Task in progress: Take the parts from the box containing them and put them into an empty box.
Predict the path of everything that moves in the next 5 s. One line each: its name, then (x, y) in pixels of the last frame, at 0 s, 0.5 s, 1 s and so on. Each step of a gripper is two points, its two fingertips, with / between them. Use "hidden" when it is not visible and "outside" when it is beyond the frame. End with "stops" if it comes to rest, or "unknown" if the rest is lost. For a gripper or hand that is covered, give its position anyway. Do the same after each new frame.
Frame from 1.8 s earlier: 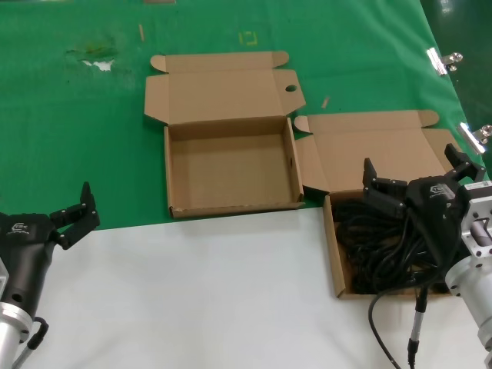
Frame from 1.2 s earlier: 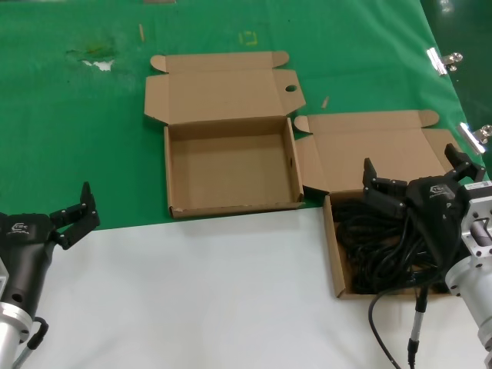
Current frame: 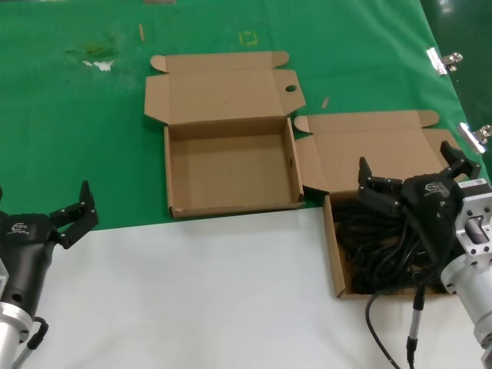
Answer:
robot's left gripper: outside/(84, 182) (6, 179)/(78, 179) (25, 173)/(64, 173) (39, 171)/(51, 171) stops
robot's right gripper: (363, 161)/(441, 145) (356, 156)/(432, 130) (333, 167)/(394, 109) (353, 205)/(379, 125) (400, 239)/(385, 159) (423, 239)/(390, 175) (442, 253)/(403, 196) (450, 252)/(411, 200) (439, 245)/(411, 207) (428, 239)/(413, 219) (419, 236)/(414, 229)

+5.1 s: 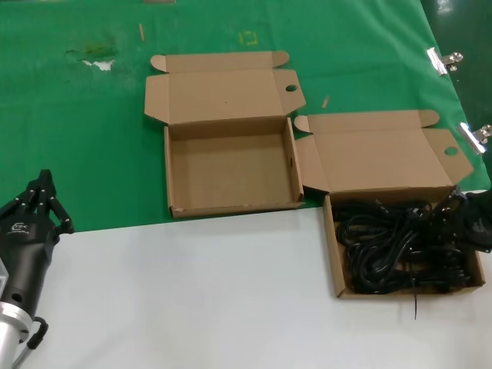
coiled black power cable: (394, 244) (373, 204) (343, 170) (284, 160) (225, 151) (227, 156) (229, 162) (230, 167) stops
robot's right gripper: (419, 234)/(415, 228) (412, 196)/(408, 190) (371, 167)/(370, 159) (304, 151)/(303, 144) (249, 146)/(247, 139) (241, 157)/(239, 151) (248, 158)/(245, 150) (253, 160)/(246, 140) (270, 165)/(264, 120) (287, 171)/(284, 104) (278, 173)/(286, 98)

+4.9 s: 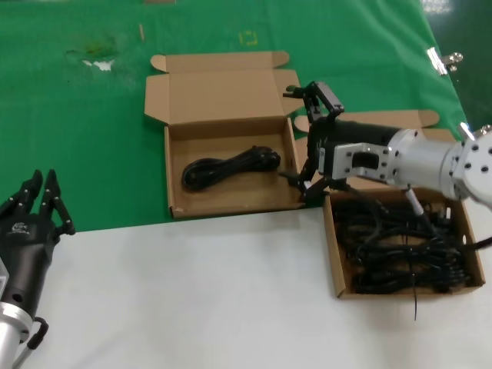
robot's left gripper: (40, 171)/(50, 171) (30, 172)/(59, 172) (11, 177)/(75, 177) outside/(82, 181) outside/(85, 183) stops
robot's right gripper: (281, 173)/(285, 99) (270, 168)/(296, 95) (276, 161)/(323, 96) (301, 155)/(365, 107) (341, 157)/(416, 130) (365, 161)/(443, 146) stops

